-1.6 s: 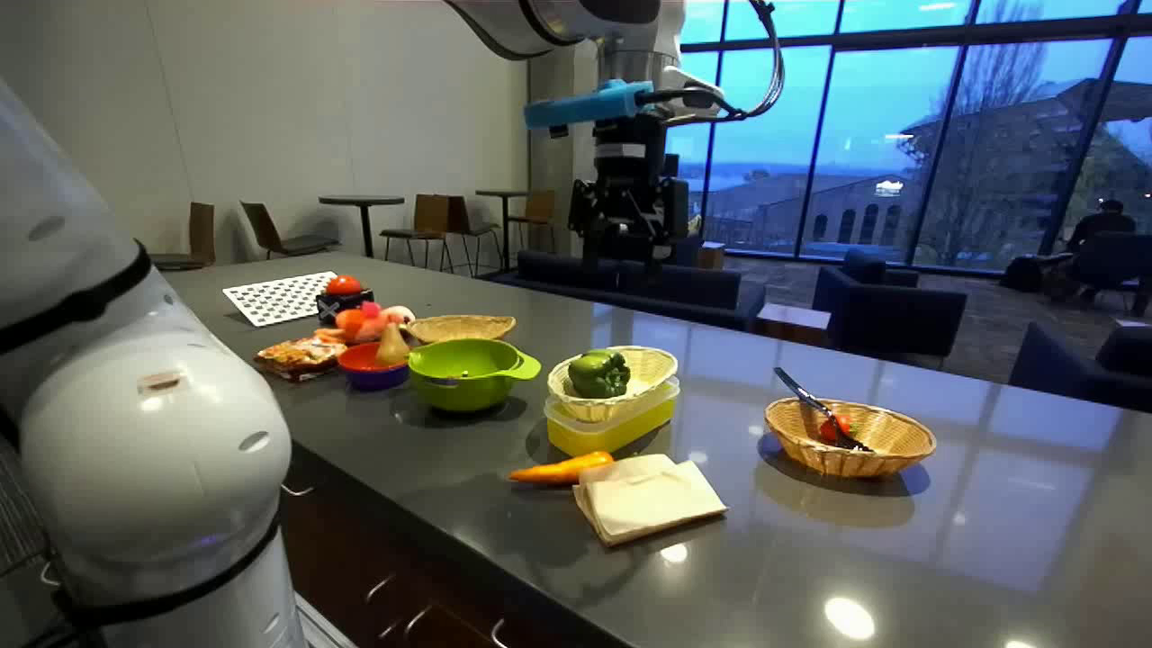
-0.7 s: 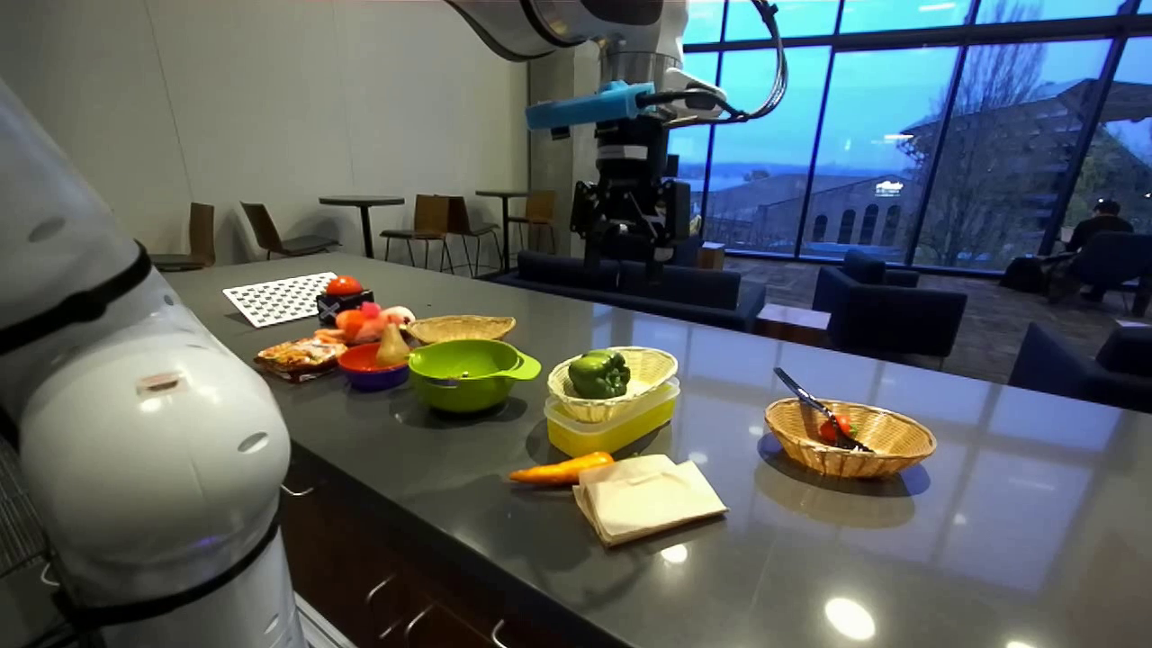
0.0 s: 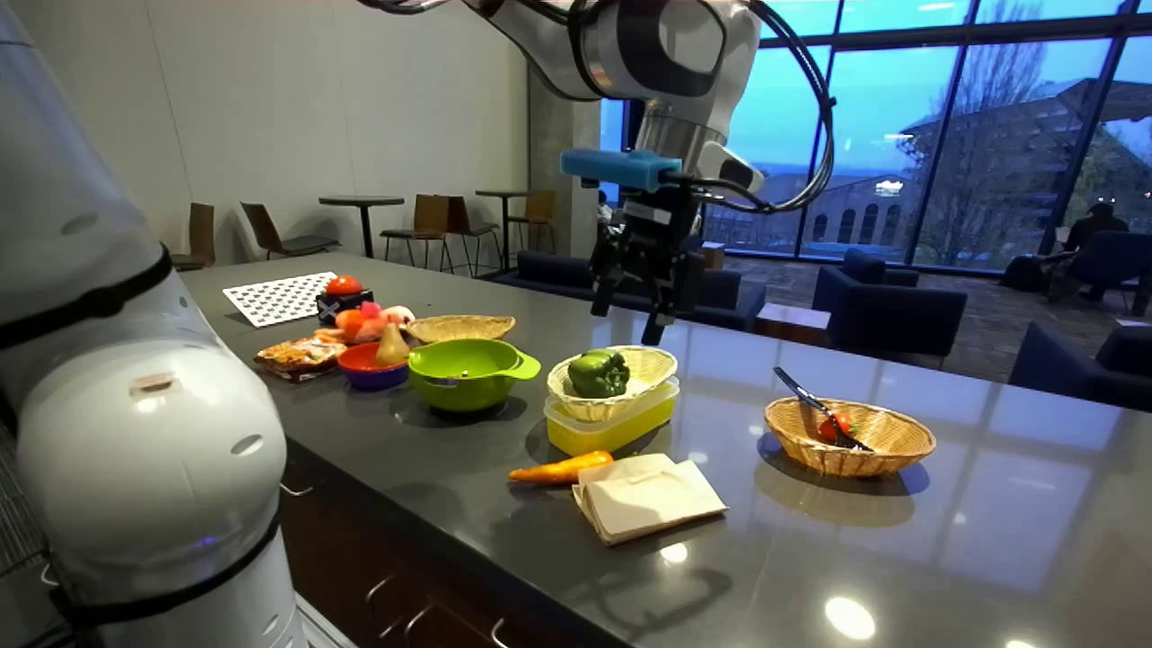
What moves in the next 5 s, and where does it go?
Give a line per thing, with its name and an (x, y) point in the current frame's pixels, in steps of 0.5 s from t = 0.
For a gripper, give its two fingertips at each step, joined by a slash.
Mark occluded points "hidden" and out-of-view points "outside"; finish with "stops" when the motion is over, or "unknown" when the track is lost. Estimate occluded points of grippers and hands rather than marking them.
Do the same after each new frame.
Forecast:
gripper: (649, 346)/(601, 319) (604, 357)/(576, 320) (599, 374)/(583, 336) (615, 392)/(604, 355) (642, 421)/(635, 382) (649, 459)/(643, 419) (668, 490)/(662, 447) (672, 497)/(665, 453) (673, 503)/(666, 465) (669, 492)/(667, 478) (670, 481)/(670, 481)

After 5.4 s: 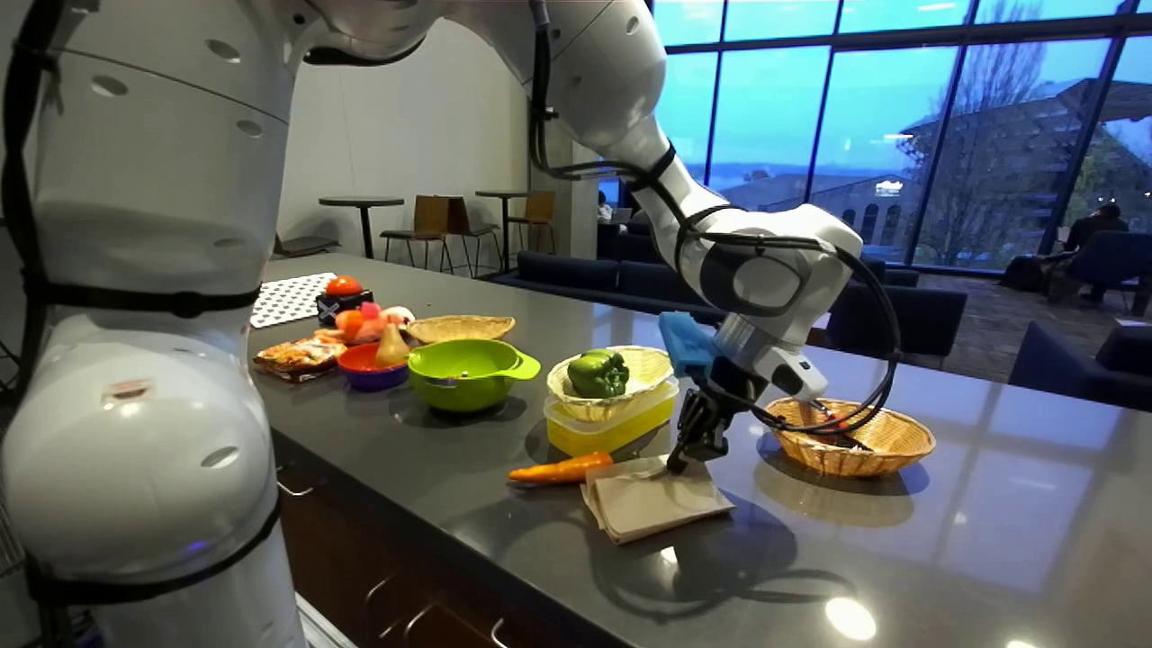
brown paper napkin: (655, 497) (648, 468) (623, 438) (597, 408) (564, 383) (539, 363) (512, 352) (494, 353) (471, 353) (446, 353) (443, 354)
gripper: (675, 470)/(674, 470) (662, 425)/(662, 425) (641, 379)/(641, 379) (610, 341)/(609, 341) (564, 316)/(563, 316) (528, 290)/(527, 290) (501, 281)/(501, 281) (485, 284)/(485, 284) (464, 286)/(464, 286) (440, 294)/(440, 293) (431, 288)/(430, 288)

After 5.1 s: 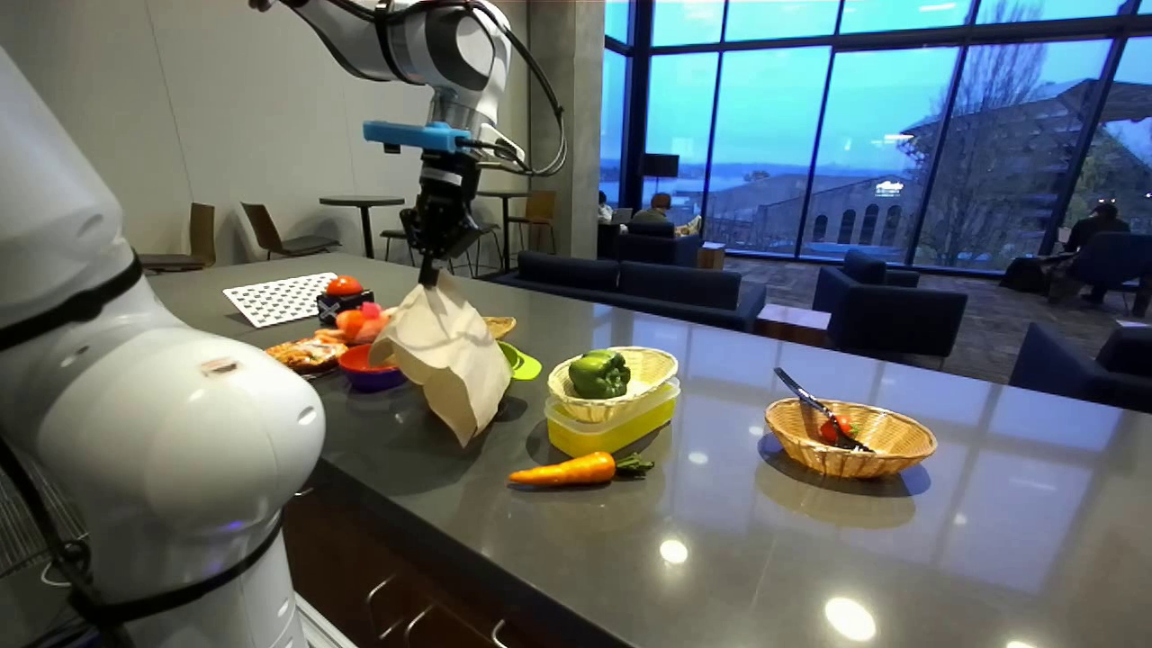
brown paper napkin: (443, 355) (440, 353) (432, 353) (435, 348) (457, 350) (470, 356) (486, 342) (523, 319) (551, 312) (572, 316) (590, 329)
gripper: (429, 287)/(429, 287) (426, 284)/(425, 284) (410, 286)/(410, 286) (414, 280)/(413, 280) (444, 284)/(444, 284) (460, 304)/(459, 304) (491, 279)/(490, 279) (527, 263)/(527, 263) (555, 274)/(555, 274) (569, 276)/(569, 276) (593, 286)/(593, 286)

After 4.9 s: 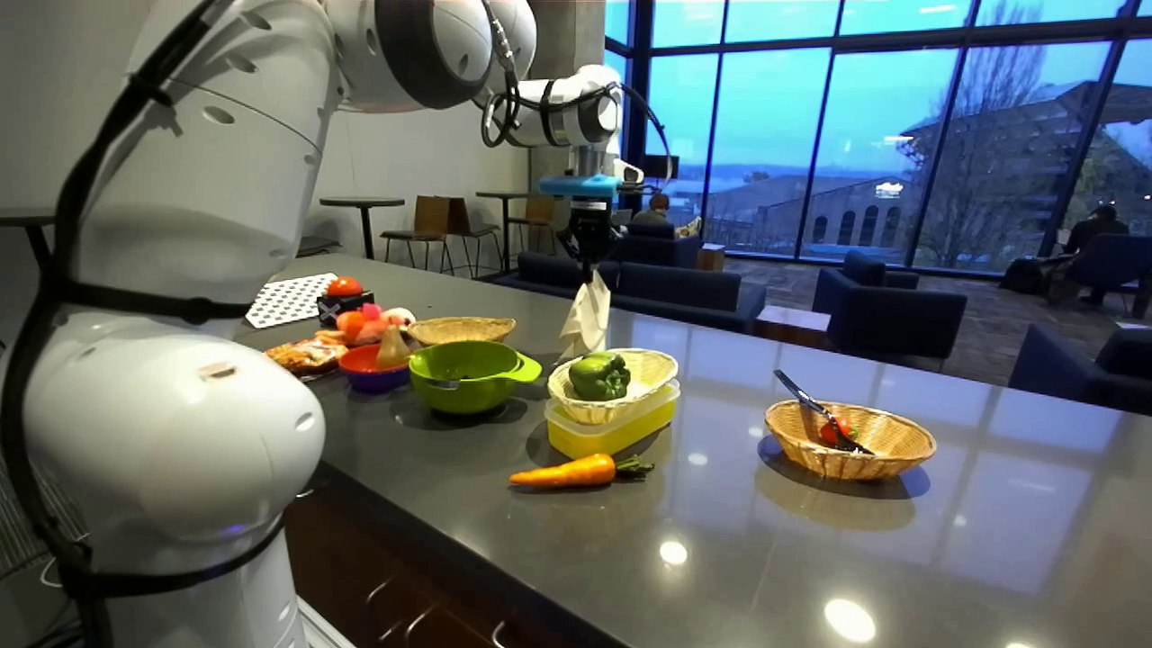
brown paper napkin: (585, 324) (603, 341) (607, 353) (608, 362) (615, 370) (610, 372) (584, 373) (561, 371) (548, 367) (539, 363) (536, 362)
gripper: (588, 282)/(587, 282) (601, 304)/(601, 304) (594, 332)/(594, 332) (593, 351)/(593, 351) (603, 364)/(602, 364) (602, 369)/(602, 369) (579, 360)/(579, 360) (560, 373)/(559, 373) (542, 371)/(541, 371) (527, 361)/(526, 362) (524, 355)/(524, 356)

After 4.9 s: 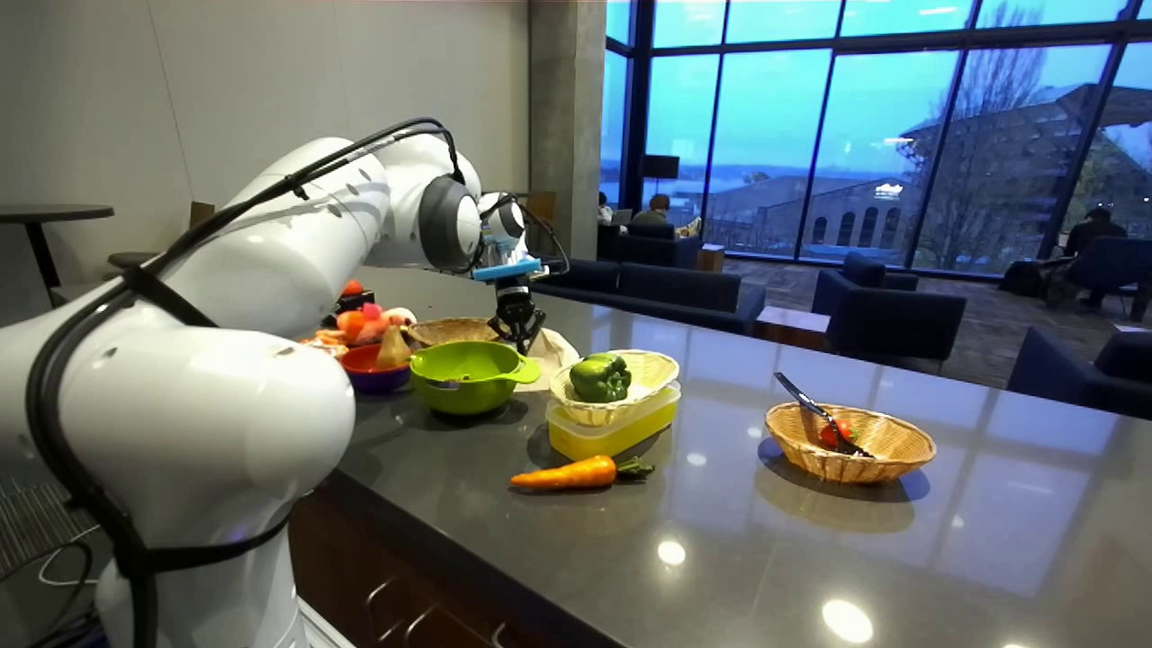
brown paper napkin: (535, 362) (548, 364) (581, 372) (602, 377) (588, 378) (572, 379) (558, 377) (549, 374) (541, 371) stops
gripper: (524, 356)/(523, 356) (543, 353)/(542, 353) (589, 358)/(589, 358) (606, 360)/(605, 360) (591, 363)/(591, 363) (580, 377)/(579, 377) (556, 373)/(556, 373) (544, 375)/(544, 375) (536, 374)/(535, 374) (535, 367)/(535, 367) (538, 362)/(537, 362)

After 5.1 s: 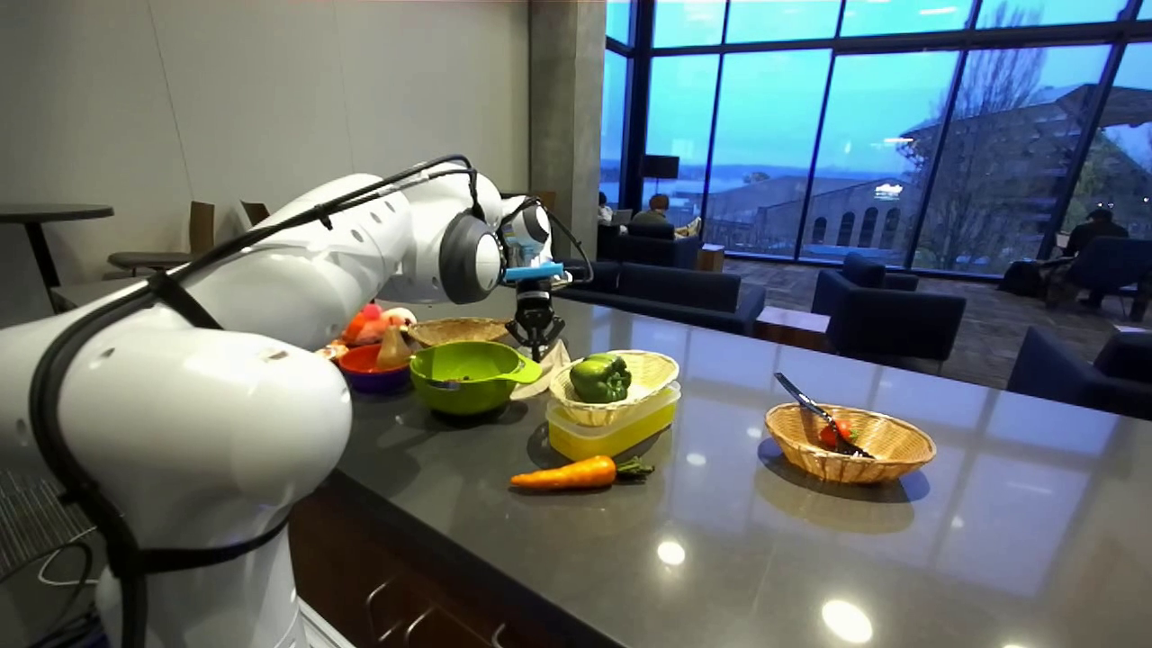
brown paper napkin: (538, 367) (538, 367) (538, 362) (538, 357) (539, 352) (546, 350) (563, 350) (589, 352) (611, 356) (622, 363) (620, 373)
gripper: (538, 362)/(537, 362) (537, 363)/(537, 363) (539, 363)/(538, 363) (546, 358)/(546, 358) (545, 350)/(545, 350) (550, 349)/(550, 349) (570, 352)/(570, 352) (596, 354)/(595, 354) (615, 357)/(615, 357) (624, 363)/(624, 363) (621, 370)/(621, 369)

